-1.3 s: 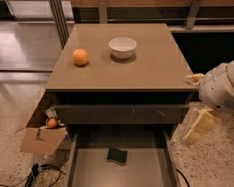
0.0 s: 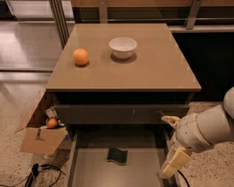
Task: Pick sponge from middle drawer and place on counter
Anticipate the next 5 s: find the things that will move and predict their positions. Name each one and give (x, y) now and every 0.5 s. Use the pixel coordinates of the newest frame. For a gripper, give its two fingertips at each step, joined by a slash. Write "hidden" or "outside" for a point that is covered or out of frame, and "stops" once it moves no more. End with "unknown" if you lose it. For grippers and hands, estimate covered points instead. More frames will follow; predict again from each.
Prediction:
robot gripper with yellowish fingers: (162, 118)/(162, 176) (149, 125)/(148, 176) (141, 129)/(134, 174) (140, 134)/(132, 173) (139, 136)/(130, 173) (139, 138)/(128, 175) (136, 140)/(125, 176) (133, 140)/(122, 175) (127, 140)/(116, 174) (124, 142)/(115, 174) (123, 145)/(114, 173)

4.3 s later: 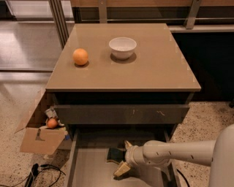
green and yellow sponge: (117, 156) (117, 156) (116, 156) (115, 156) (115, 155) (115, 155) (118, 151) (126, 145) (136, 139) (136, 135) (135, 123)
robot gripper with yellowish fingers: (125, 141)/(115, 175) (123, 144)/(114, 173) (122, 146)/(114, 170) (120, 149)/(114, 166) (119, 149)/(115, 165) (119, 149)/(115, 164) (122, 145)/(118, 161) (130, 138)/(127, 156) (140, 130)/(137, 152) (140, 126)/(137, 148) (138, 114)/(135, 136)

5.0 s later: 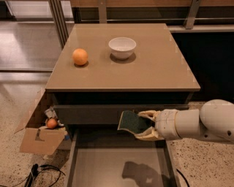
green and yellow sponge: (135, 123) (137, 111) (141, 100) (145, 79) (147, 53) (146, 54) (146, 55) (145, 59) (144, 62) (143, 67) (143, 68)
robot gripper with yellowish fingers: (138, 114)/(135, 136) (140, 101)/(138, 125) (145, 88)/(143, 114) (150, 66)/(149, 93) (150, 41)/(153, 66) (149, 43)/(152, 65) (148, 45)/(150, 65) (147, 49)/(150, 68) (147, 53)/(149, 71) (145, 57)/(148, 75) (146, 58)/(148, 77)

